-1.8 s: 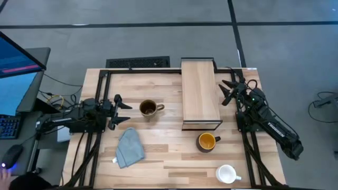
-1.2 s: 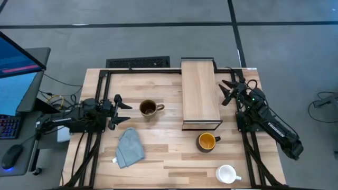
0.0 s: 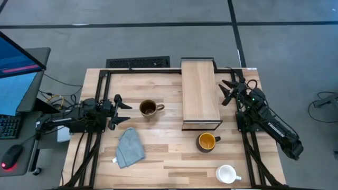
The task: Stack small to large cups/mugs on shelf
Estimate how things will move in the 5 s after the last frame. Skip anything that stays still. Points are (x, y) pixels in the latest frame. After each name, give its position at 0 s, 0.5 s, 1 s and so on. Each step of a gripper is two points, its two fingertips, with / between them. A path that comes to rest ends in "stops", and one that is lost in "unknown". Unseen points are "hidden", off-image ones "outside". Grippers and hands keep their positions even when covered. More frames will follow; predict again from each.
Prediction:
robot's left gripper: (133, 108)/(131, 117) (133, 108)/(131, 117) (133, 108)/(131, 118) (133, 108)/(131, 117) (133, 107)/(131, 116) (132, 102)/(132, 111) stops
robot's right gripper: (219, 85)/(222, 80) (219, 85)/(222, 80) (219, 85)/(222, 80) (219, 85)/(222, 80) (219, 85)/(222, 80) (219, 84)/(222, 81) (225, 81)/(228, 76) (243, 89)/(242, 82) (258, 95)/(255, 87) (248, 102)/(244, 94) (237, 108)/(232, 102)

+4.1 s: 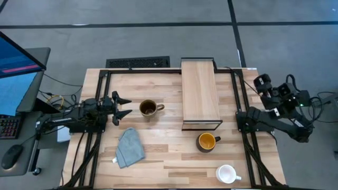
robot's right gripper: (261, 96)/(257, 88) (243, 101)/(238, 94) (237, 108)/(232, 103) (235, 112)/(233, 107) (233, 122)/(231, 119) (233, 131)/(231, 129) (242, 151)/(238, 148) (235, 144)/(234, 141) (232, 150)/(231, 147) (228, 157)/(229, 154) (237, 177)/(237, 175)

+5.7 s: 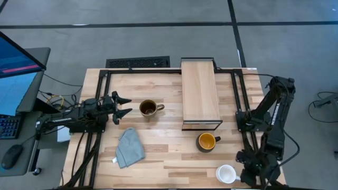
white mug: (227, 174) (227, 174) (227, 174) (227, 174) (227, 174) (227, 174) (227, 175) (228, 175) (227, 172) (226, 168) (227, 157)
robot's right gripper: (242, 182)/(242, 180) (240, 176)/(241, 174) (234, 176)/(237, 171) (231, 168)/(233, 163) (230, 169)/(232, 163) (229, 171)/(232, 166) (229, 171)/(231, 167) (229, 170)/(230, 168) (230, 168)/(230, 168) (227, 165)/(227, 165) (230, 151)/(230, 151)

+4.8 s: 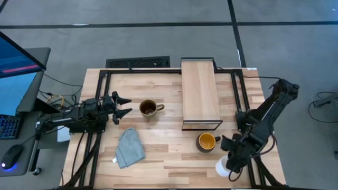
white mug: (226, 166) (228, 144) (217, 128) (212, 111) (208, 109) (206, 110) stops
robot's right gripper: (229, 158)/(229, 158) (232, 135)/(232, 135) (221, 119)/(221, 119) (217, 101)/(217, 101) (209, 103)/(209, 103) (207, 103)/(207, 102) (206, 102)/(206, 101) (206, 103)/(207, 101) (206, 103)/(207, 101) stops

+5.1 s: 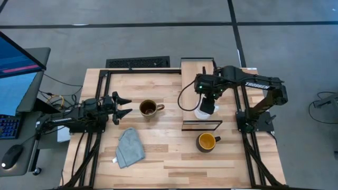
robot's right gripper: (204, 103)/(206, 97) (202, 98)/(204, 92) (213, 129)/(213, 121) (219, 143)/(219, 135) (217, 146)/(217, 138) (223, 143)/(223, 136) (217, 143)/(217, 136) (217, 142)/(217, 136) (217, 142)/(217, 136) (216, 140)/(216, 134) (214, 141)/(214, 135)

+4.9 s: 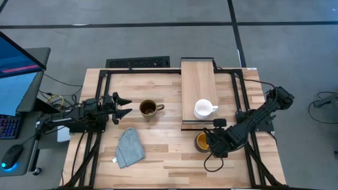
robot's right gripper: (214, 141)/(214, 135) (215, 143)/(215, 137) (216, 144)/(217, 138) (218, 142)/(218, 137) (224, 147)/(225, 142) (223, 143)/(226, 138) (224, 144)/(226, 139) (223, 142)/(225, 137) (223, 145)/(227, 138) (219, 143)/(223, 135) (214, 144)/(217, 136)

